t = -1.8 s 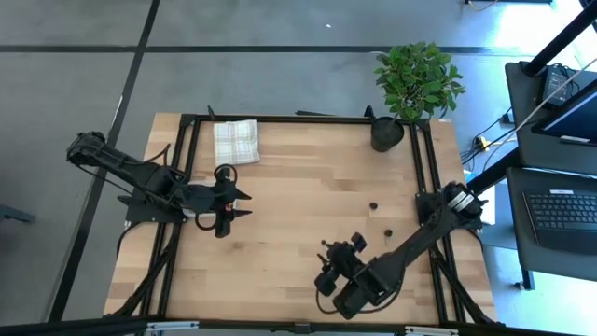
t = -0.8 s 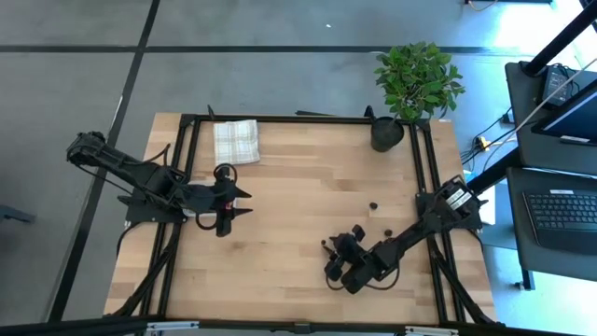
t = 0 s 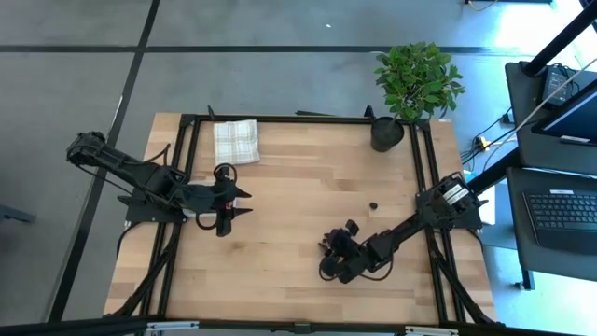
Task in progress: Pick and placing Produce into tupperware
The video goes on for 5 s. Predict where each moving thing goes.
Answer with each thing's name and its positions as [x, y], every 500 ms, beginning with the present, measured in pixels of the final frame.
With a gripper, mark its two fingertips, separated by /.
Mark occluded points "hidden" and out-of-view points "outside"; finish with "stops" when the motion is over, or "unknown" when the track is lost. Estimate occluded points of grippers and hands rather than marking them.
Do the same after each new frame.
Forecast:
small dark blueberry: [323, 242] hidden hidden hidden [272, 218] [257, 210] [247, 205] [242, 197] [241, 191] stops
robot's left gripper: [252, 197]/[252, 210] [252, 197]/[252, 210] [252, 197]/[252, 210] [252, 197]/[252, 210] [255, 200]/[255, 213] [244, 197]/[242, 211] [243, 191]/[242, 205] [246, 183]/[246, 196] [246, 181]/[248, 195] [248, 183]/[249, 192] [248, 184]/[249, 189]
robot's right gripper: [320, 242]/[325, 234] [322, 242]/[326, 236] [324, 239]/[325, 237] [307, 241]/[308, 239] [270, 218]/[271, 215] [253, 210]/[253, 207] [247, 205]/[248, 203] [243, 197]/[244, 194] [241, 190]/[242, 188] stops

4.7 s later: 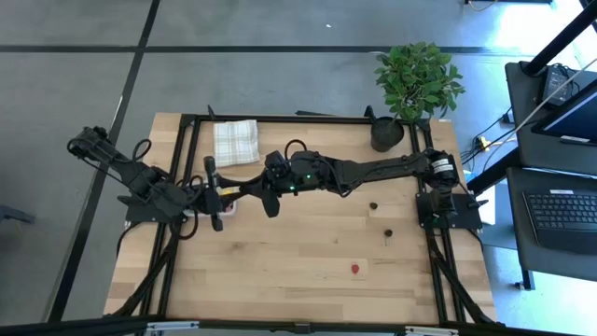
small dark blueberry: [240, 189] [239, 189] [240, 189] [241, 188] [242, 188] [242, 187] [239, 187] [234, 186] [223, 186] [215, 187] hidden
robot's left gripper: [248, 184]/[249, 190] [249, 185]/[249, 189] [249, 186]/[249, 189] [249, 185]/[249, 189] [249, 185]/[249, 189] [249, 185]/[249, 189] [248, 185]/[248, 187] [237, 185]/[237, 187] [227, 184]/[227, 185] [213, 189]/[214, 190] [209, 189]/[210, 191]
robot's right gripper: [240, 190]/[241, 188] [240, 190]/[240, 188] [239, 193]/[241, 187] [239, 195]/[241, 184] [238, 193]/[241, 182] [237, 196]/[238, 184] [238, 201]/[236, 189] [240, 199]/[238, 187] [249, 199]/[250, 188] stops

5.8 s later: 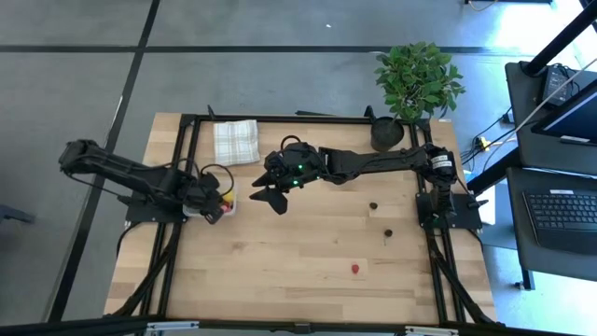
robot's left gripper: [213, 203]/[214, 204] [215, 203]/[218, 206] [230, 193]/[232, 196] [255, 193]/[255, 195] [260, 181]/[261, 182] [267, 176]/[268, 179] [272, 177]/[274, 182] stops
robot's right gripper: [250, 197]/[253, 186] [250, 197]/[253, 186] [270, 186]/[274, 174] [319, 183]/[325, 169] [365, 195]/[374, 188] [374, 204]/[385, 198] [371, 206]/[380, 201] [368, 208]/[377, 202] stops

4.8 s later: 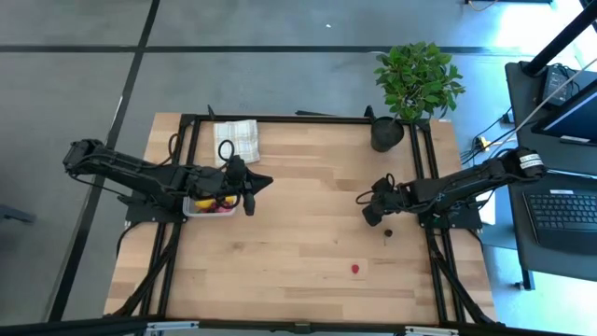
dark blackberry: hidden hidden hidden hidden hidden [326, 179] [317, 179] [305, 183] [285, 180] [279, 179] [279, 179]
robot's left gripper: [273, 179]/[273, 180] [273, 179]/[273, 180] [273, 178]/[273, 181] [272, 178]/[274, 181] [272, 177]/[274, 182] [272, 177]/[274, 182] [272, 177]/[274, 182] [273, 176]/[275, 182] [277, 180]/[277, 195] [275, 179]/[276, 193] [275, 185]/[275, 198]
robot's right gripper: [372, 208]/[376, 205] [372, 209]/[376, 206] [371, 209]/[375, 206] [360, 209]/[364, 206] [346, 199]/[349, 195] [328, 188]/[331, 184] [315, 179]/[317, 176] [302, 186]/[304, 183] [283, 182]/[284, 178] [276, 183]/[277, 179] [277, 181]/[278, 177]

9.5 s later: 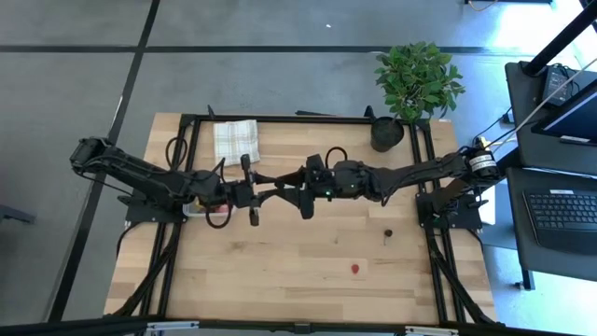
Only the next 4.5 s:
dark blackberry: [279, 186] [279, 186] [261, 186] [248, 185] hidden hidden hidden hidden hidden hidden
robot's left gripper: [283, 182]/[284, 188] [283, 184]/[283, 190] [272, 184]/[273, 190] [241, 184]/[243, 189] [214, 198]/[217, 202] [212, 200]/[216, 204] [213, 199]/[217, 203] [214, 198]/[220, 202] [214, 197]/[221, 202] [229, 186]/[233, 191]
robot's right gripper: [273, 191]/[276, 180] [279, 193]/[283, 181] [300, 200]/[307, 189] [301, 196]/[309, 185] [301, 191]/[309, 181] [301, 191]/[309, 181] [301, 191]/[309, 181] [301, 191]/[310, 181] [302, 192]/[310, 182] [307, 214]/[310, 199]

